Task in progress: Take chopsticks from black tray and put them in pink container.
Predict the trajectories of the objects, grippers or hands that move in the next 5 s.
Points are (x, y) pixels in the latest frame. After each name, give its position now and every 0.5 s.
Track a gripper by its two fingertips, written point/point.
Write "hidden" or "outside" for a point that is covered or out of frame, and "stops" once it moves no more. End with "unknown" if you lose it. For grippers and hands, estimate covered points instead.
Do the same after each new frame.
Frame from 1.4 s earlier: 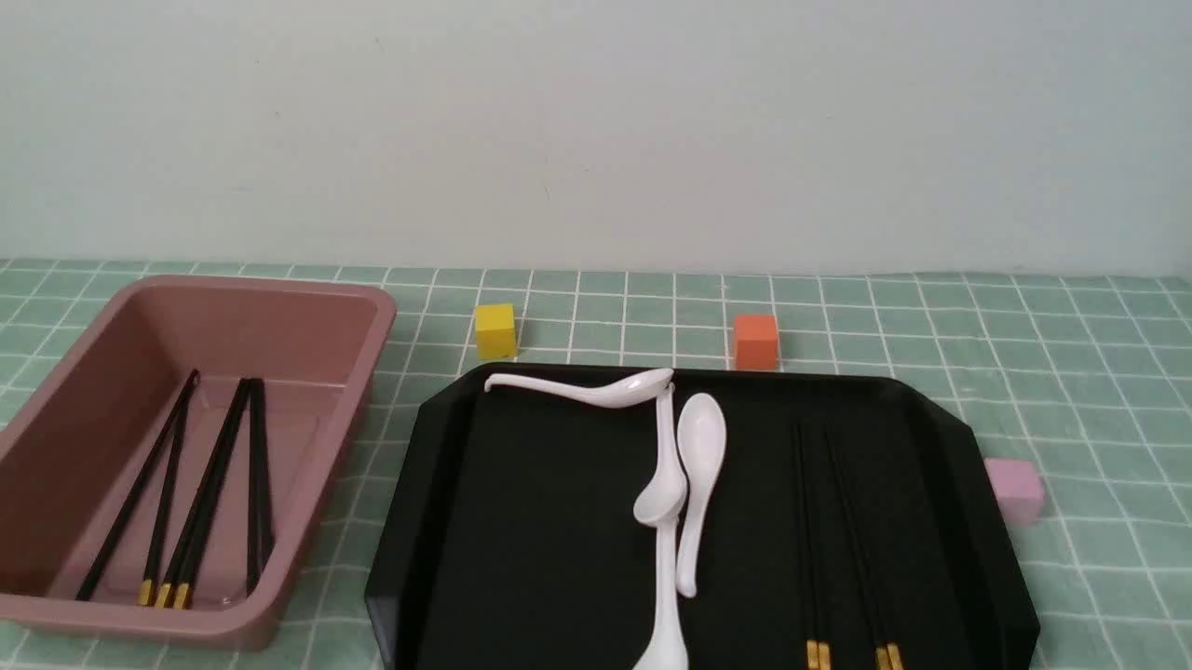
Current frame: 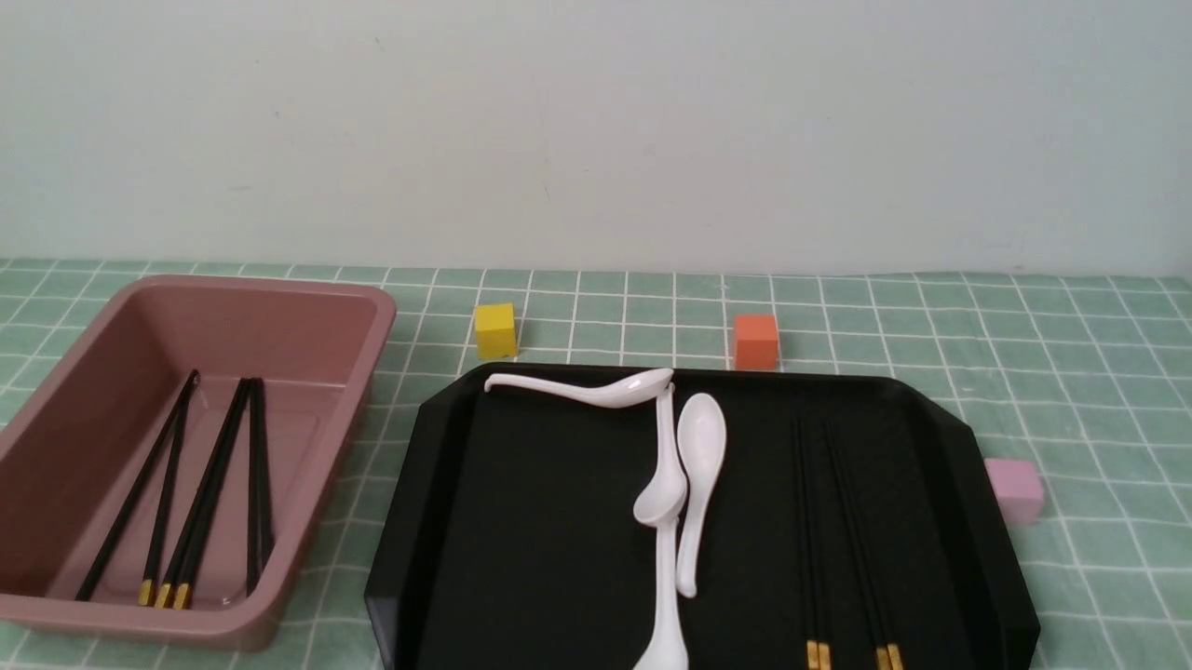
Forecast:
pair of black gold-tipped chopsticks: (810, 543) (810, 543) (810, 543) (810, 543) (812, 543) (815, 543) (817, 540) (813, 499) (717, 369) (367, 326) (220, 365)
robot's right gripper: outside outside outside (1003, 640)/(1019, 642) (803, 642)/(847, 640) (801, 653)/(854, 652) (812, 654)/(846, 654) (830, 610)/(857, 611) (747, 486)/(773, 488) (321, 484)/(348, 481) (163, 495)/(192, 495)

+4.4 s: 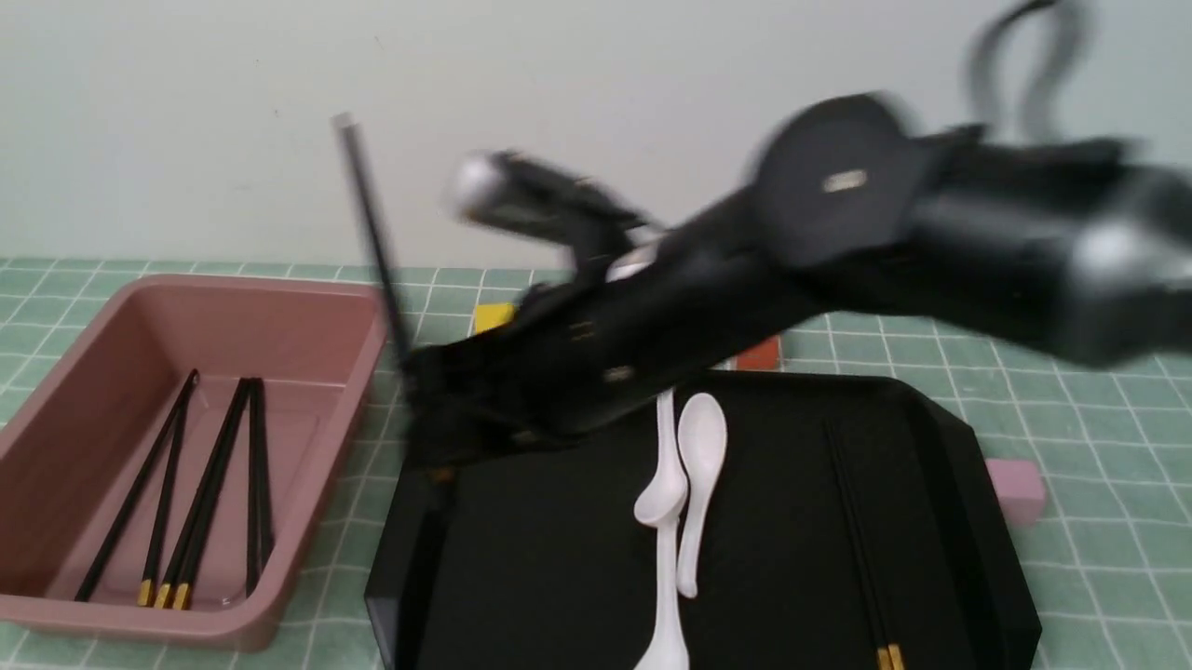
pair of black gold-tipped chopsticks: (397, 318) (249, 357) (221, 444) (242, 491) stops
robot's right gripper: (416, 445)/(441, 445) (147, 512)/(176, 511) (153, 522)/(203, 520) (246, 358)/(252, 358) (828, 192)/(829, 191) outside (1121, 601)/(1124, 598) (1093, 654)/(1097, 649) outside outside outside

